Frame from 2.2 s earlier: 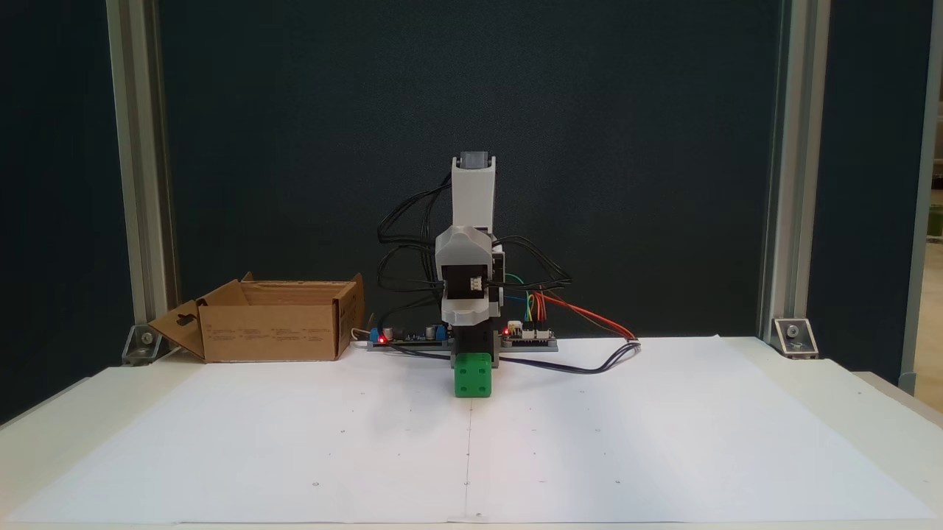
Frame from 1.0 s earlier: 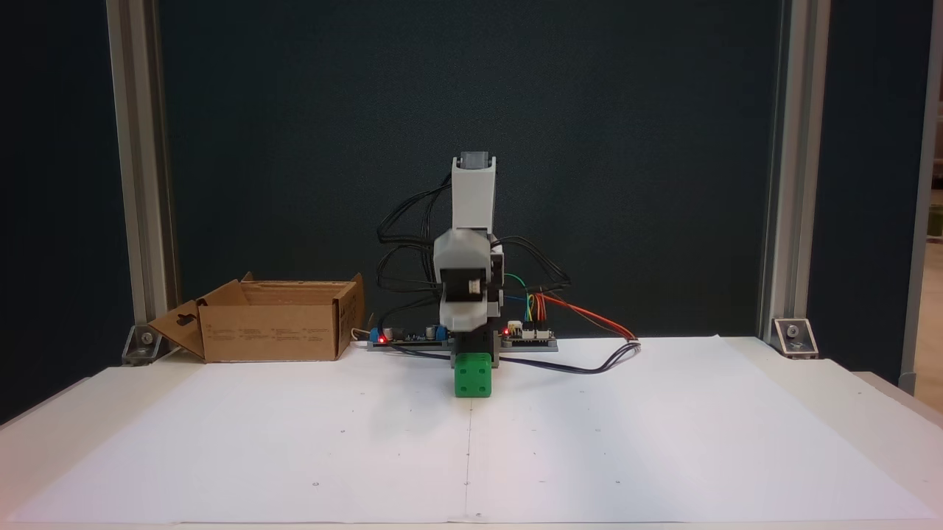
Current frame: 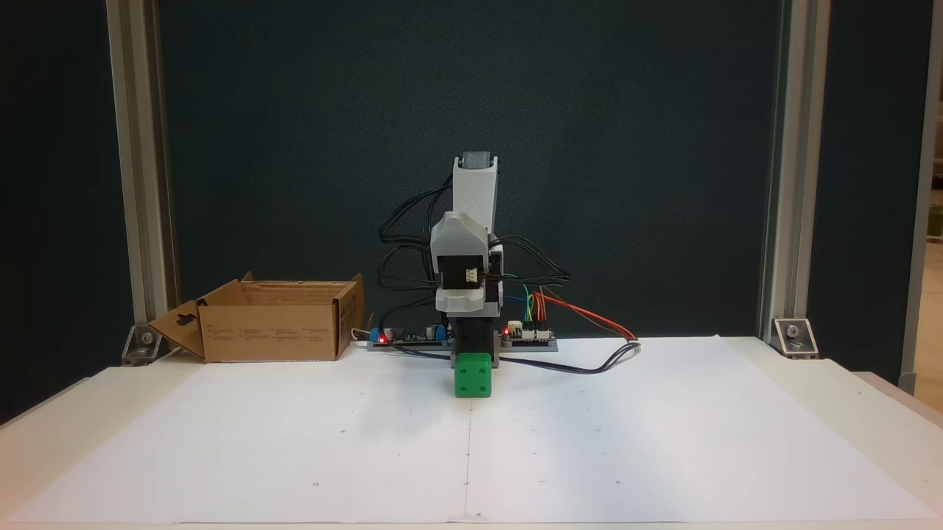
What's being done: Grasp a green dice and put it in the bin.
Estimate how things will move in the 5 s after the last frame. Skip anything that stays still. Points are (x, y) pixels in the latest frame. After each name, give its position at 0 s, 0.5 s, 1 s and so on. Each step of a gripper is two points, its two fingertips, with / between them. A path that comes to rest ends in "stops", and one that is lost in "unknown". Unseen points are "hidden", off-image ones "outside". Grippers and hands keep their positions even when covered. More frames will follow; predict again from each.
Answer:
gripper: (463, 228)/(465, 290) (463, 228)/(464, 290) (453, 251)/(457, 312) (462, 269)/(466, 311) (476, 305)/(477, 307) (476, 328)/(476, 316) (476, 355)/(477, 346) (476, 370)/(477, 357) (479, 390)/(478, 371) (473, 393)/(479, 375) (478, 405)/(482, 383)

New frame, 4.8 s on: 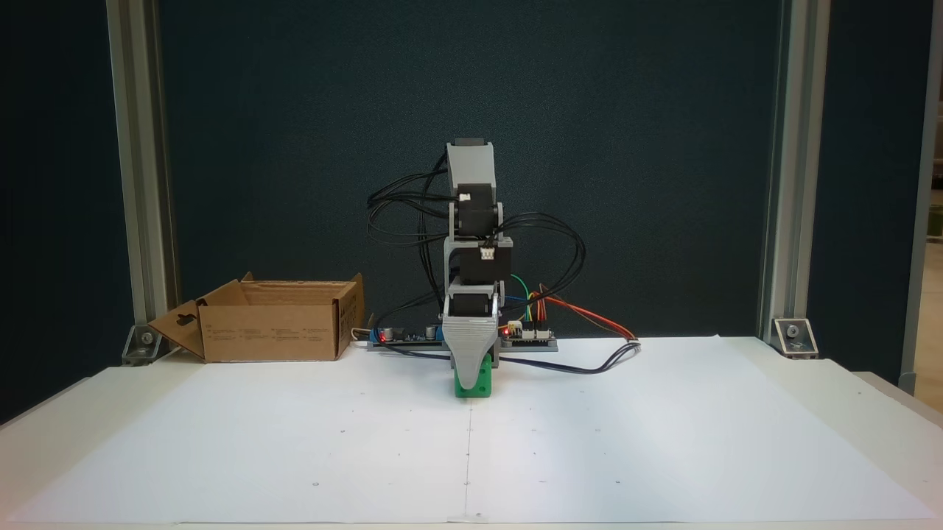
green dice: (473, 375) (473, 375) (473, 375) (469, 324) (406, 299) (328, 280) (281, 269) hidden hidden hidden hidden
gripper: (476, 400)/(481, 380) (479, 405)/(482, 386) (479, 404)/(482, 388) (479, 376)/(482, 369) (402, 262)/(417, 266) (273, 265)/(299, 269) (238, 288)/(274, 294) (167, 162)/(213, 206) (404, 188)/(416, 238) (469, 318)/(467, 356) (468, 275)/(465, 333)

